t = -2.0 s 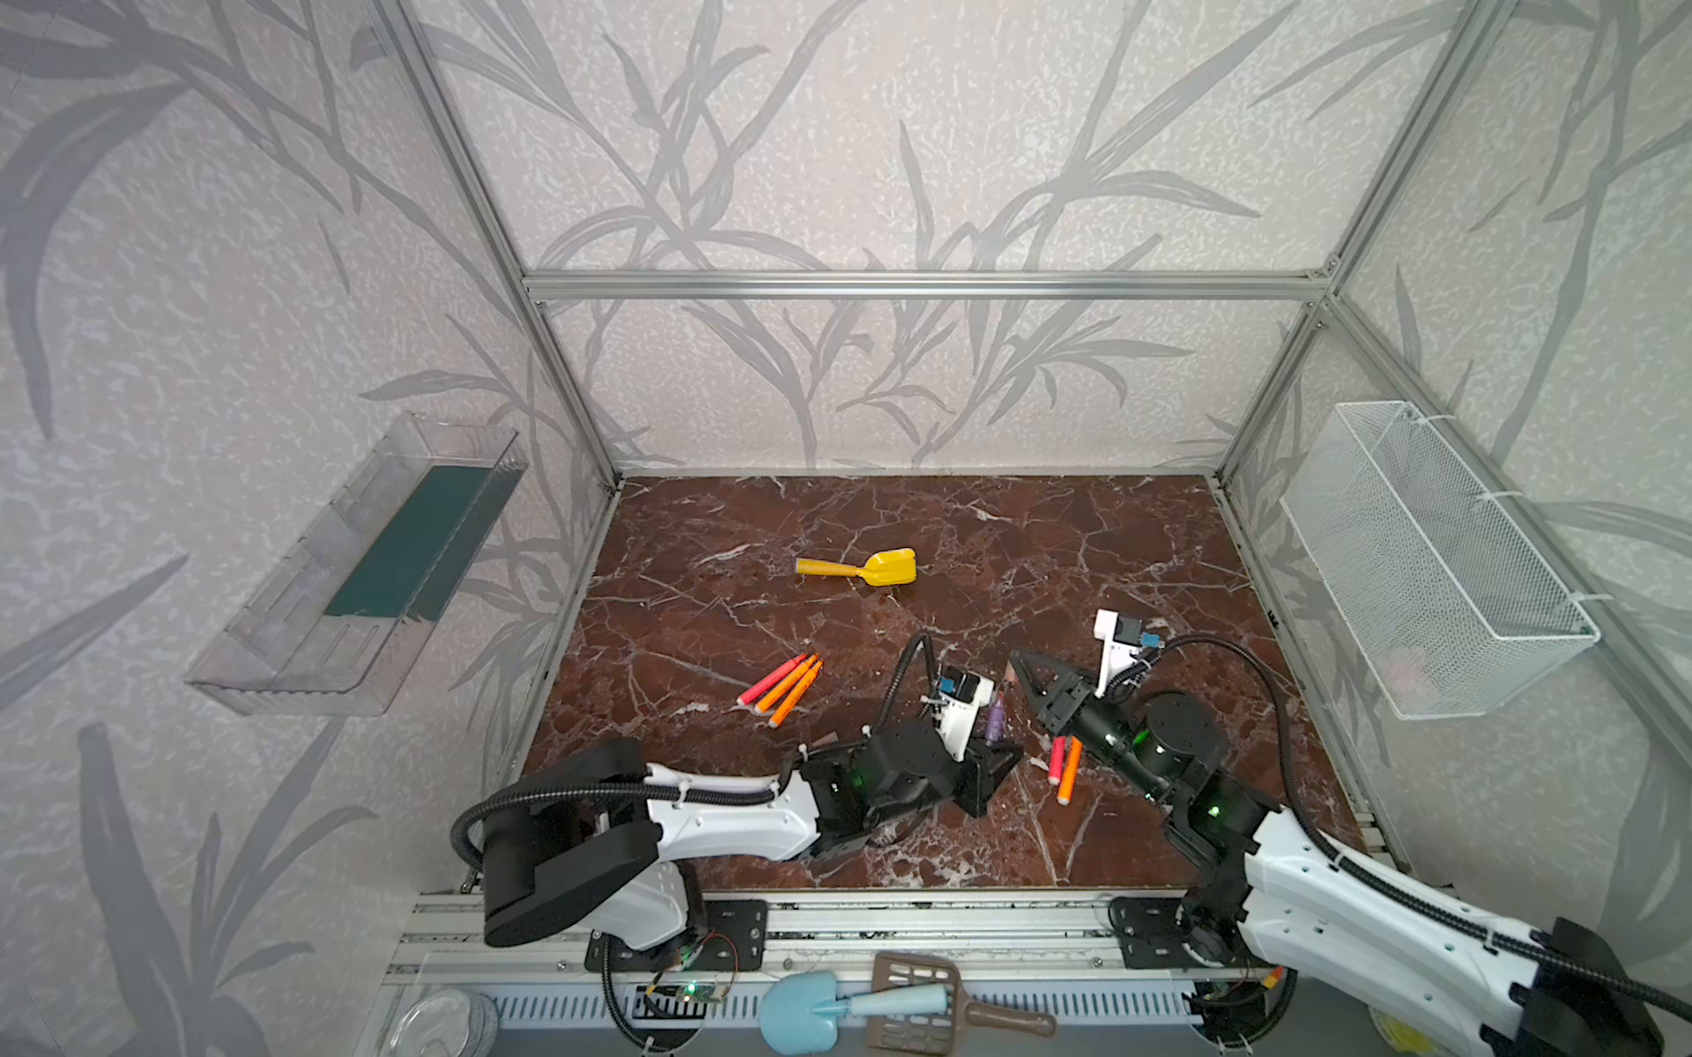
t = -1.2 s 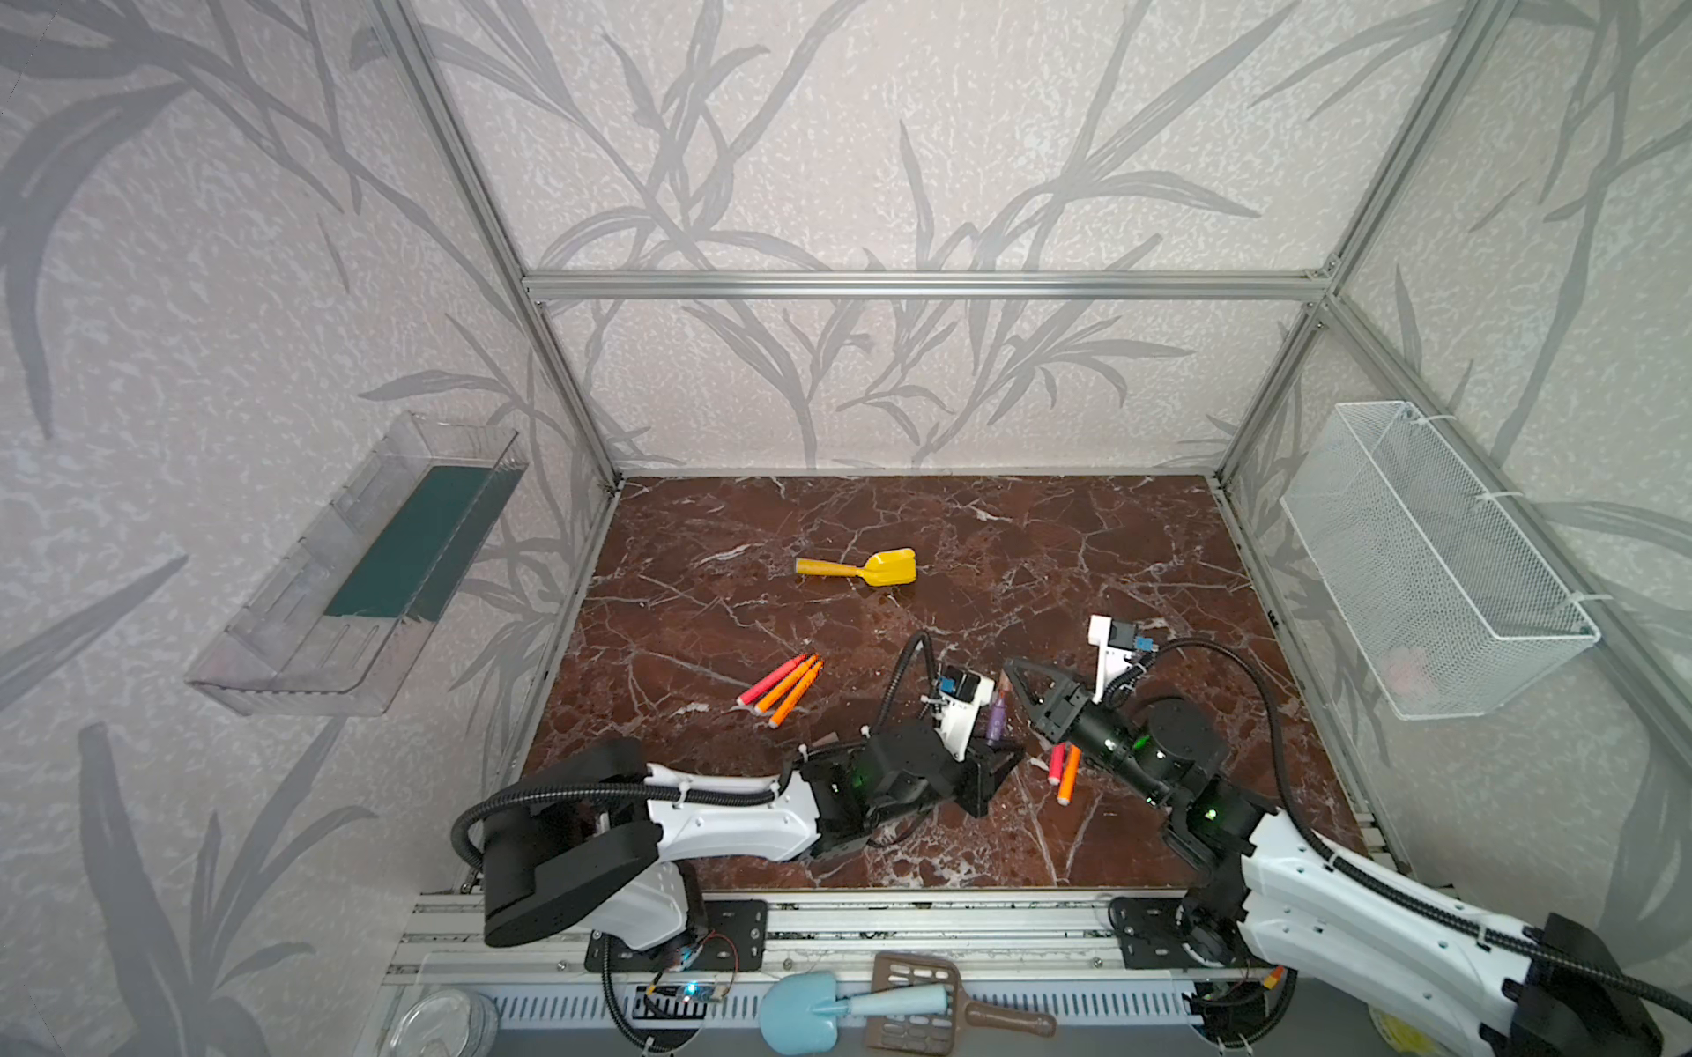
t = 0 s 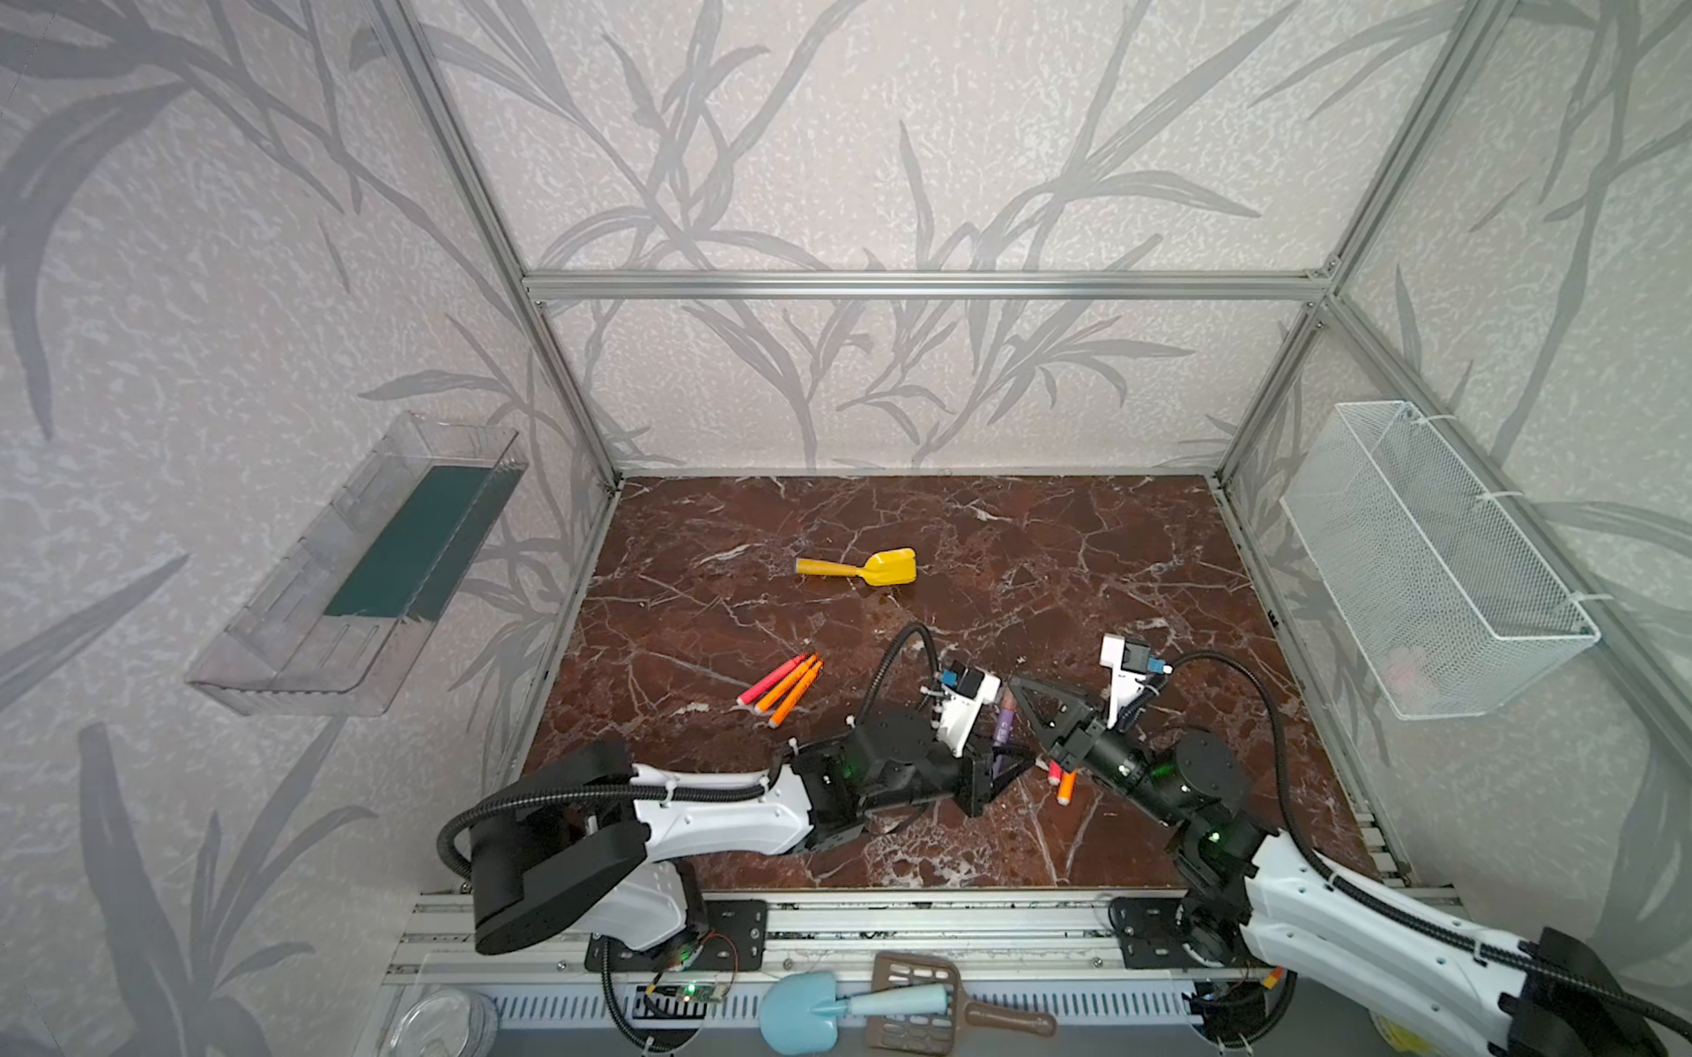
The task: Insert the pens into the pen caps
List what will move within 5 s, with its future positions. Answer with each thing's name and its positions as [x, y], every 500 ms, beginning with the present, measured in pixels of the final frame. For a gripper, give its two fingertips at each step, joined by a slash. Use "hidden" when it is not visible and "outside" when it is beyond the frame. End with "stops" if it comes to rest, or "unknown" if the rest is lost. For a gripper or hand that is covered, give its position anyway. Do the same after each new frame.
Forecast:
purple pen: [1005, 719] [986, 713] [1002, 737] [999, 738] [999, 742] [991, 745] [983, 746] [978, 747] [981, 755] [989, 760] [1000, 758]
left gripper: [1031, 756]/[999, 745] [1010, 750]/[981, 740] [1020, 774]/[994, 761] [1018, 772]/[994, 761] [1016, 772]/[992, 759] [1007, 772]/[984, 758] [999, 772]/[976, 757] [992, 774]/[970, 758] [994, 780]/[973, 764] stops
right gripper: [1010, 687]/[1018, 676] [1020, 700]/[1028, 682] [1006, 677]/[1019, 661] [997, 682]/[1011, 666] [1001, 707]/[1016, 687] [994, 716]/[1010, 698] [988, 720]/[1004, 701] [983, 724]/[999, 706] [986, 730]/[1002, 712] [995, 736]/[1010, 717] [1002, 737]/[1017, 724]

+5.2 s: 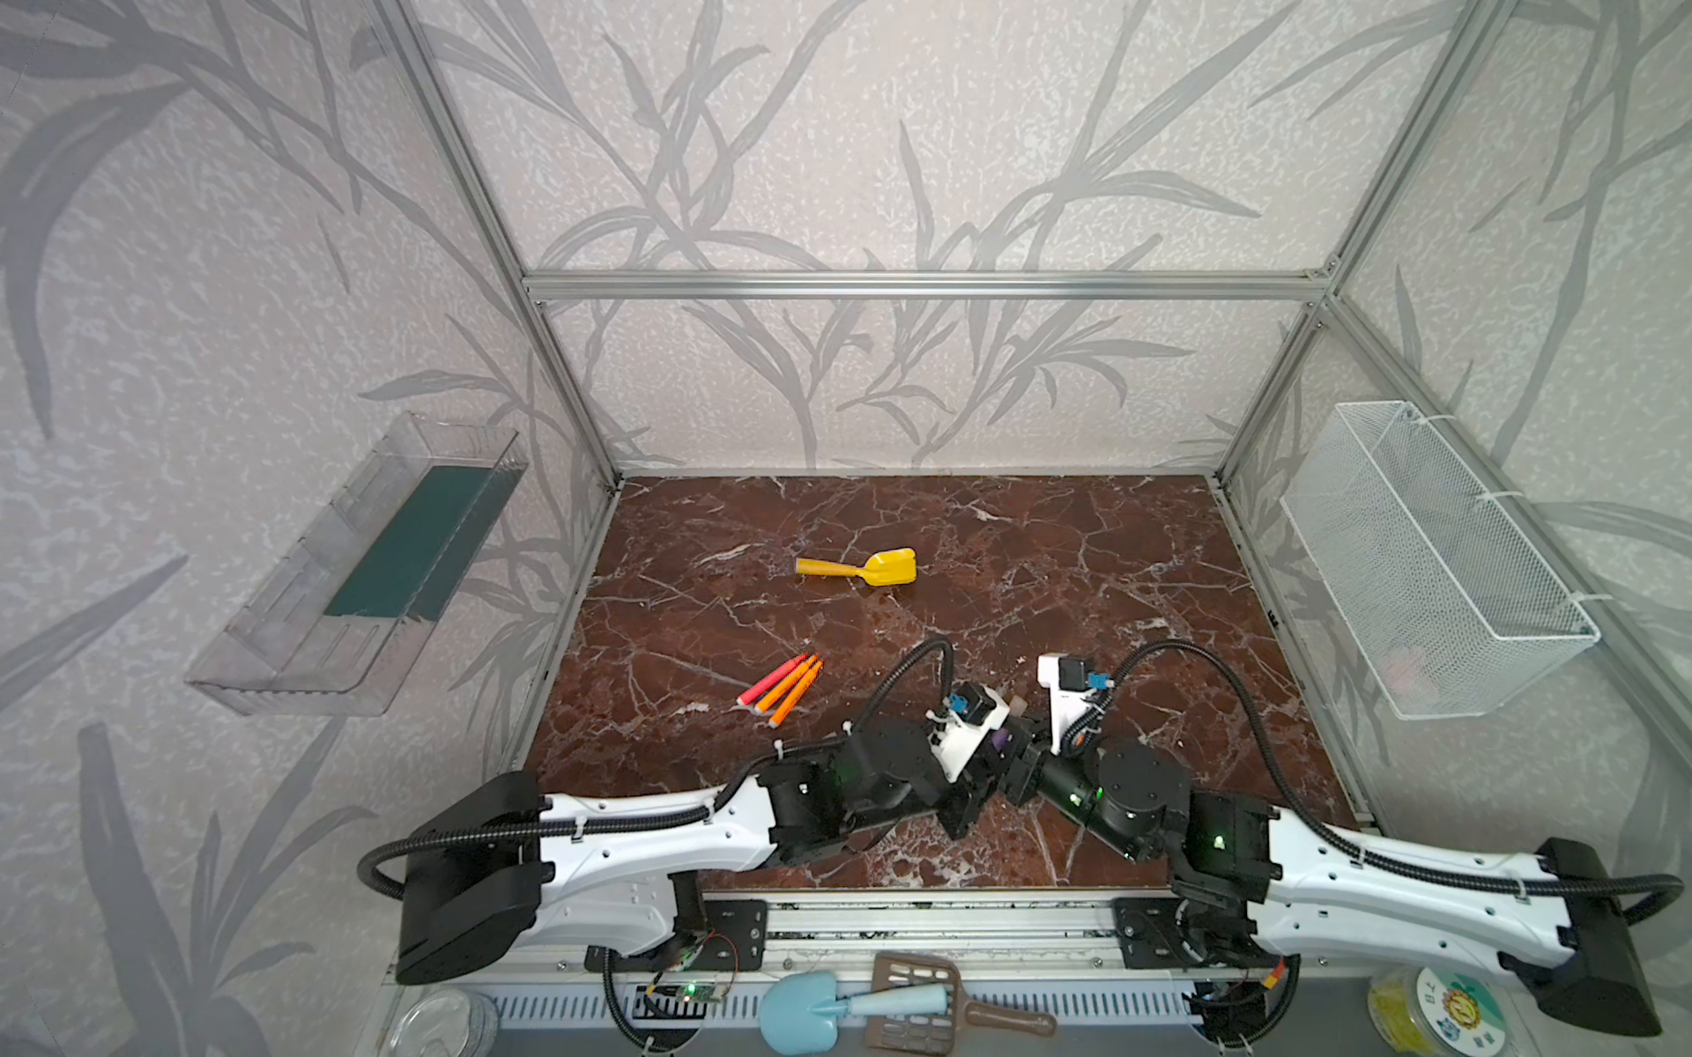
purple pen: [1005, 756] [1024, 756] [1031, 775] [1027, 763] stops
left gripper: [1010, 772]/[991, 758] [992, 758]/[958, 745] [915, 737]/[886, 730] [875, 745]/[844, 737] [869, 731]/[837, 724] [868, 710]/[836, 704] [867, 690]/[836, 684] [855, 684]/[827, 678] [837, 687]/[815, 680] [826, 683]/[811, 676] [845, 649]/[831, 645]
right gripper: [1005, 737]/[1020, 727] [1018, 717]/[1034, 709] [1023, 743]/[1039, 741] [1019, 736]/[1037, 736] [1022, 730]/[1042, 730] [1028, 727]/[1048, 727] [1034, 724]/[1055, 724] [1040, 708]/[1061, 705] stops

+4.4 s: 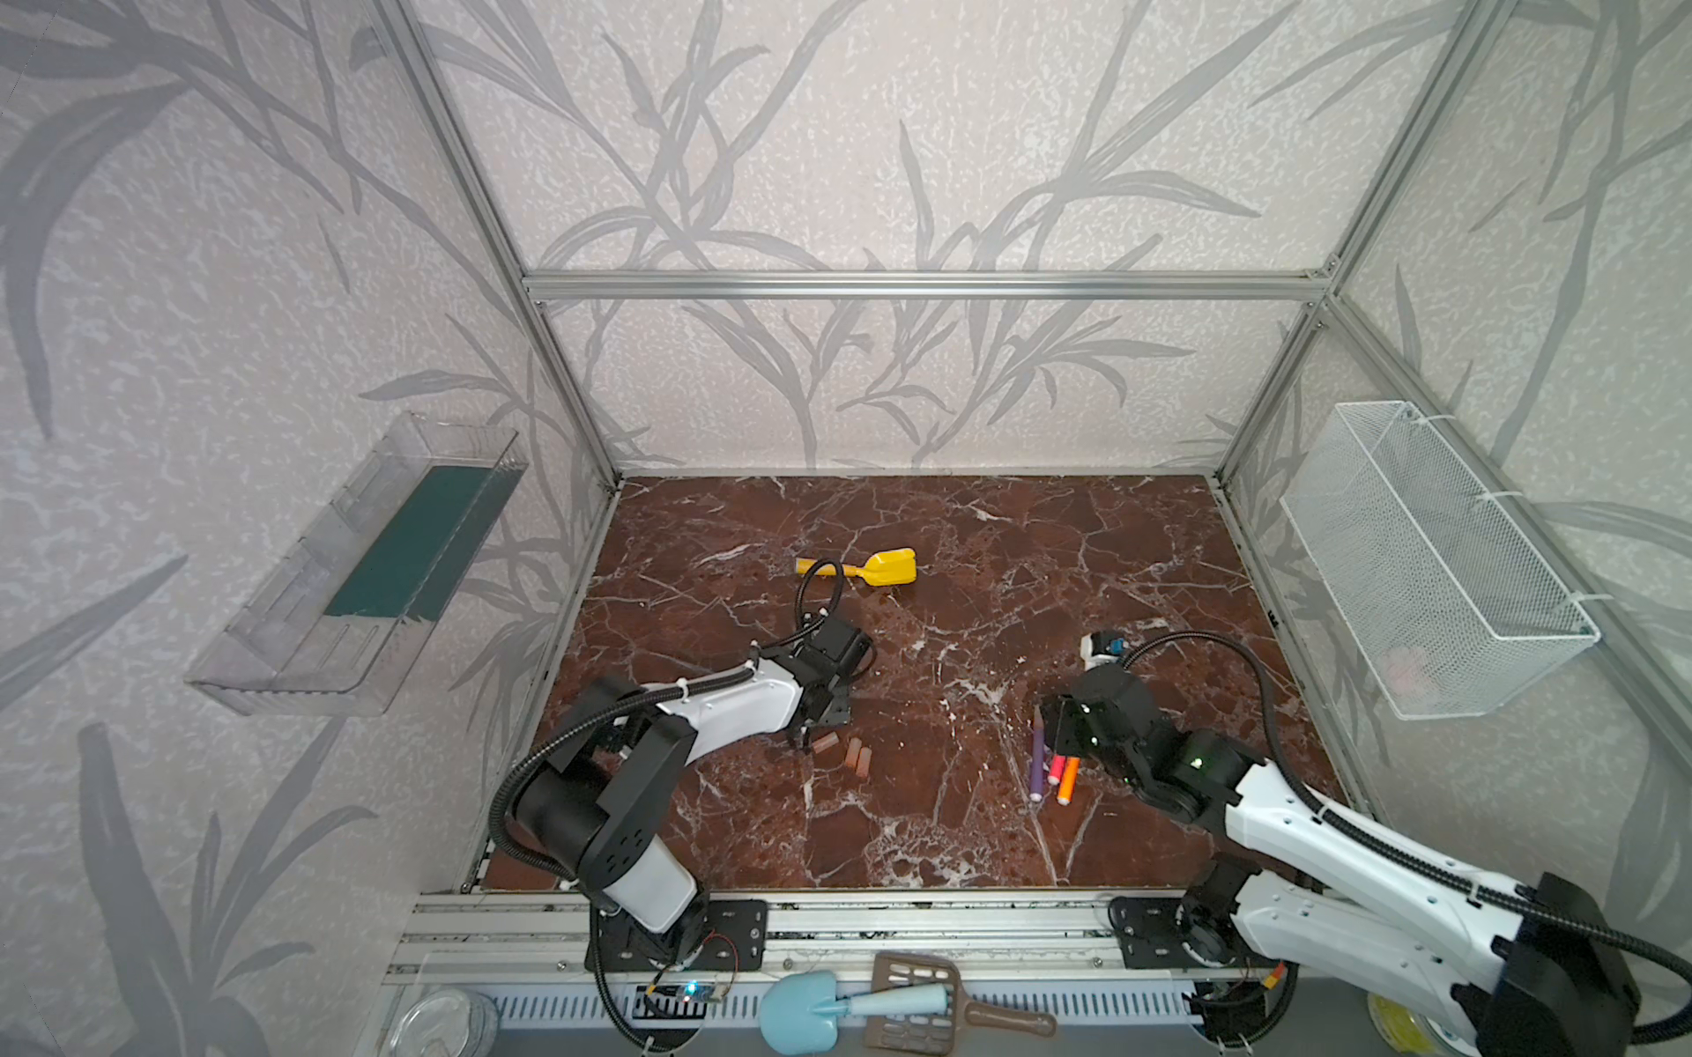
orange pen: hidden hidden [854, 619] [890, 640] [933, 658] [970, 684] [973, 698] [967, 695] [906, 672] [767, 616] [767, 616]
left gripper: [822, 690]/[806, 682] [841, 656]/[827, 651] [861, 639]/[847, 637] [892, 667]/[876, 661] [931, 687]/[915, 678] [964, 712]/[948, 701] [969, 723]/[953, 710] [965, 720]/[950, 707] [912, 697]/[895, 687] [785, 642]/[767, 642] [785, 642]/[767, 642]
right gripper: [1042, 708]/[1063, 703] [1037, 708]/[1058, 701] [1028, 704]/[1050, 696] [999, 692]/[1020, 684] [977, 690]/[998, 678] [968, 693]/[988, 676] [973, 703]/[992, 683] [967, 703]/[986, 682] [940, 714]/[957, 695] [883, 743]/[899, 729] [851, 761]/[875, 756]

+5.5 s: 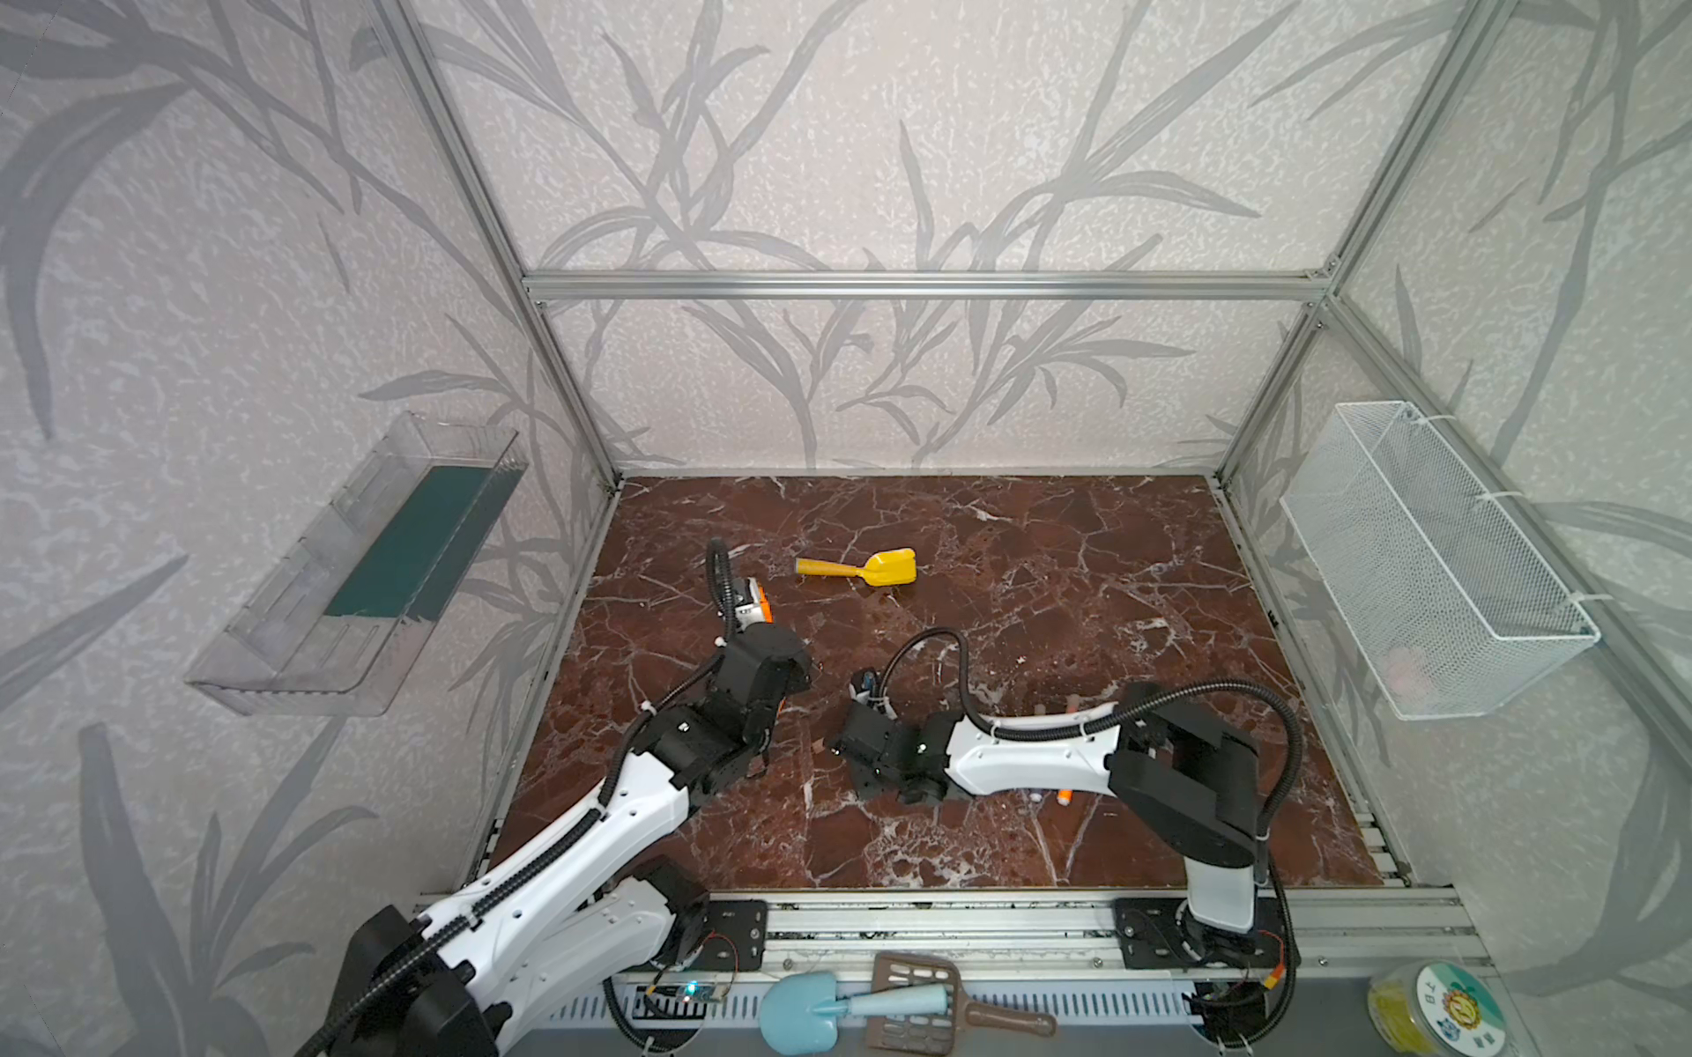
orange pen: [767, 616] [769, 616] [857, 644] [930, 710] [960, 734] [991, 759] stops
translucent pen cap: hidden hidden hidden [1051, 678] [1033, 682] [1016, 686] [1008, 702] stops
left gripper: [785, 642]/[767, 642] [785, 642]/[767, 642] [871, 666]/[850, 664] [940, 736]/[919, 731] [971, 761]/[948, 754] [1001, 785]/[978, 778] [1005, 785]/[981, 777] [1004, 783]/[980, 775] [1002, 780]/[978, 772] stops
right gripper: [854, 764]/[870, 758] [854, 756]/[870, 750] [988, 698]/[1000, 689] [1047, 675]/[1058, 665] [1029, 680]/[1040, 669] [1011, 684]/[1022, 673] [1002, 697]/[1013, 686] stops

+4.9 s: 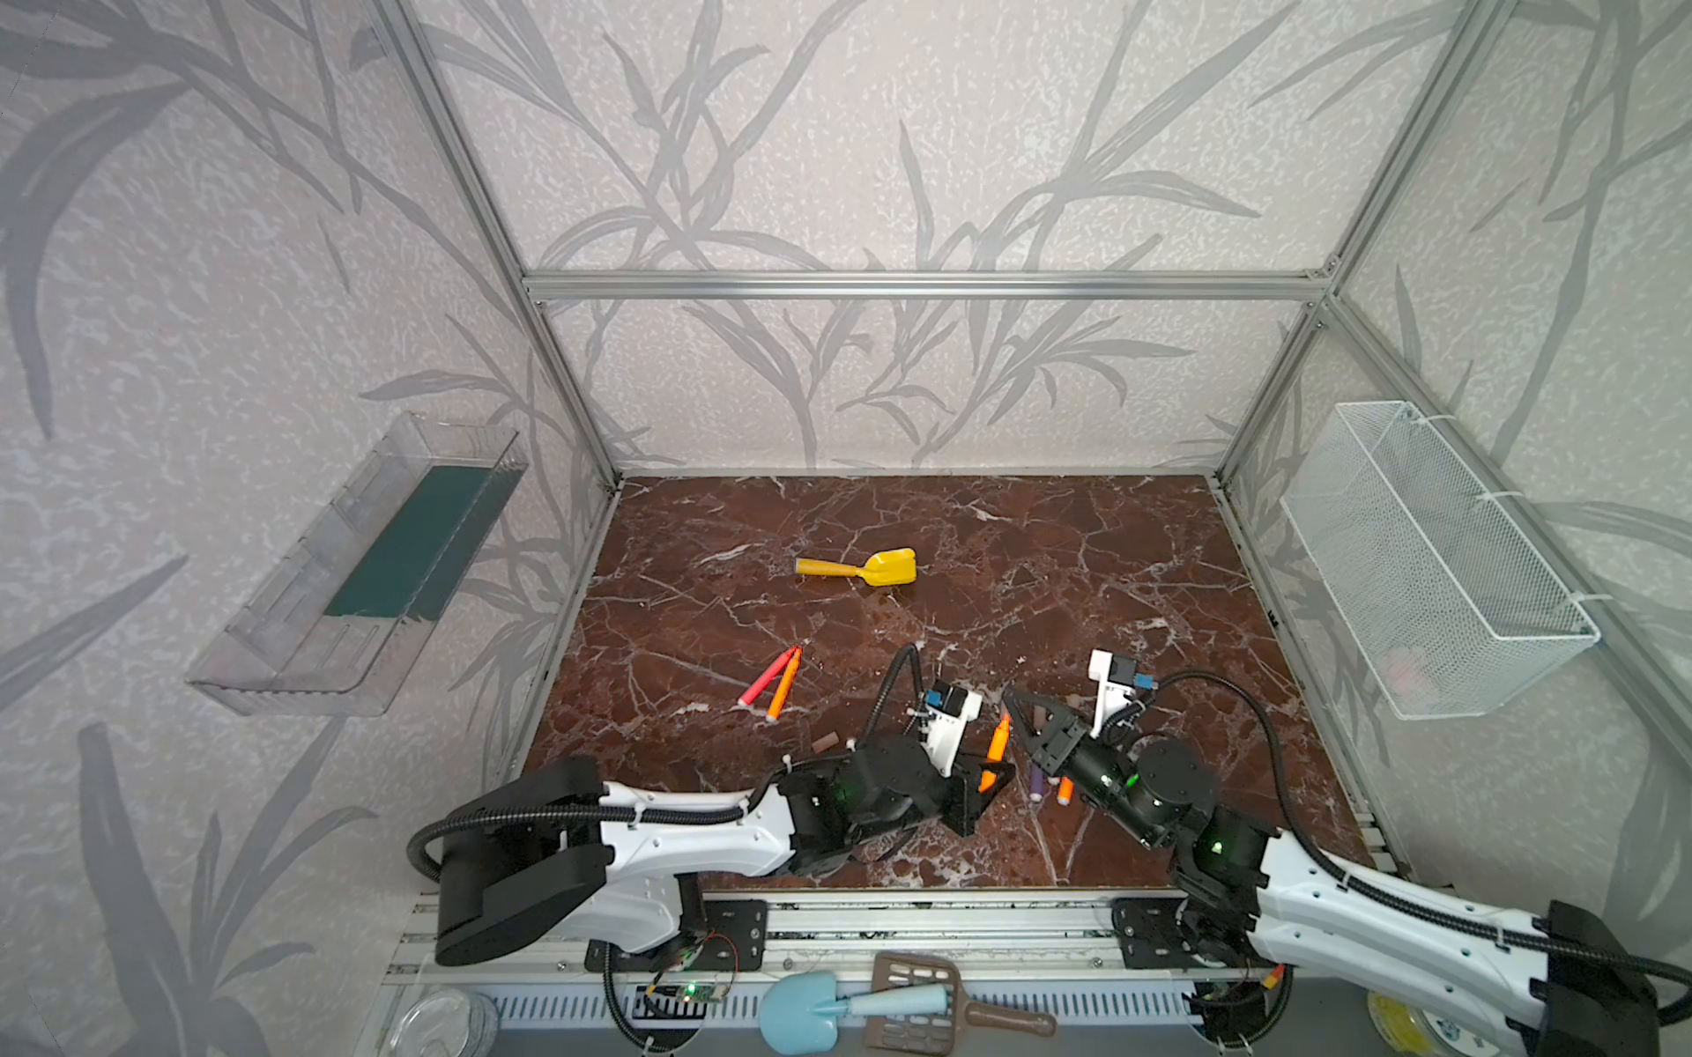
left gripper: [1012, 772]/[984, 764] [1010, 772]/[984, 764] [999, 748]/[973, 740] [1012, 780]/[987, 769] [1018, 794]/[994, 782] [1009, 787]/[985, 775] [993, 778]/[971, 765] [978, 785]/[960, 769] [977, 787]/[958, 772] [976, 790]/[957, 774] [997, 790]/[978, 774]
right gripper: [1002, 703]/[1012, 692] [1002, 711]/[1012, 700] [994, 735]/[1007, 716] [998, 720]/[1011, 702] [998, 712]/[1011, 693] [992, 713]/[1006, 696] [988, 725]/[1003, 707] [986, 737]/[1002, 719] [985, 739]/[1001, 720] [984, 740]/[999, 721] [1005, 750]/[1020, 732]

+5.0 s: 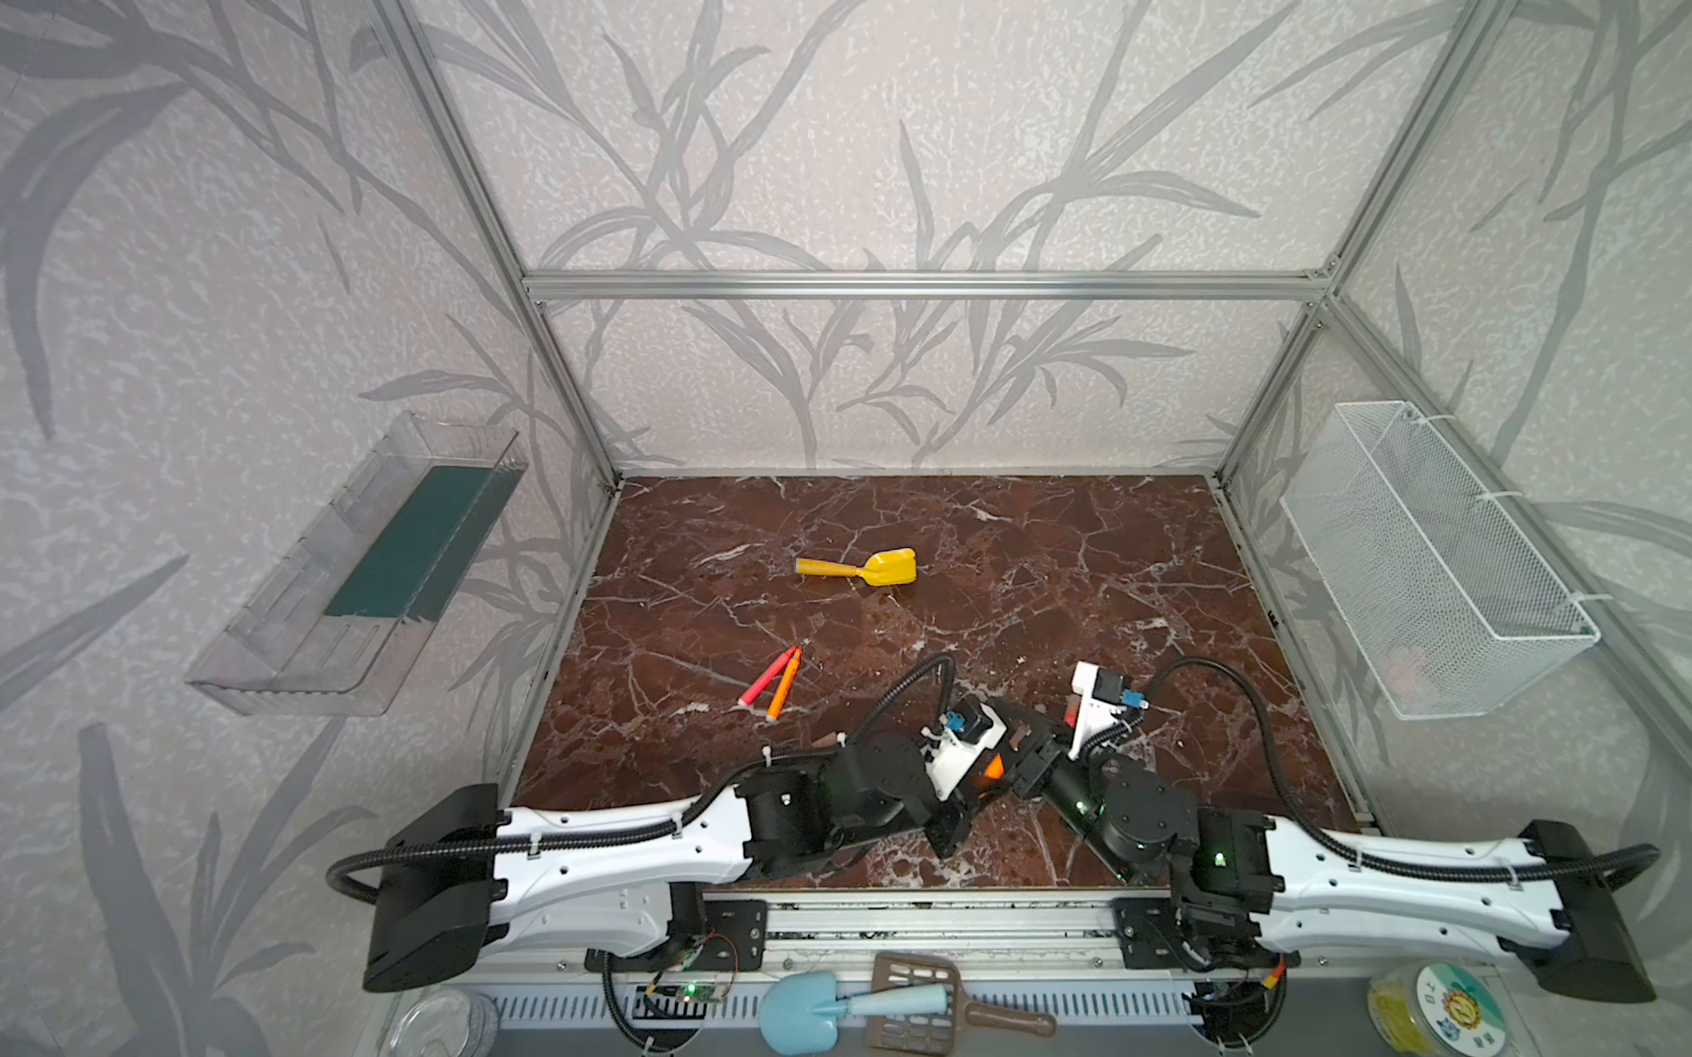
orange pen: [785, 684] [785, 684] [785, 684] [785, 684] hidden hidden hidden hidden hidden [918, 700] [946, 725]
left gripper: [997, 790]/[978, 774] [1018, 780]/[999, 766] [1010, 785]/[973, 764] [880, 737]/[854, 732] [862, 708]/[833, 700] [835, 688]/[806, 678] [819, 684]/[795, 674] [823, 684]/[807, 676] [865, 697]/[849, 690] [921, 732]/[905, 725] [951, 751]/[933, 741]
right gripper: [1005, 750]/[1020, 732] [1020, 745]/[1036, 735] [1023, 745]/[1042, 740] [1010, 756]/[1028, 756] [999, 735]/[1018, 735] [1004, 735]/[1024, 735] [1010, 729]/[1033, 728] [1018, 715]/[1039, 710] [997, 708]/[1018, 699] [964, 713]/[984, 700] [961, 717]/[978, 700]

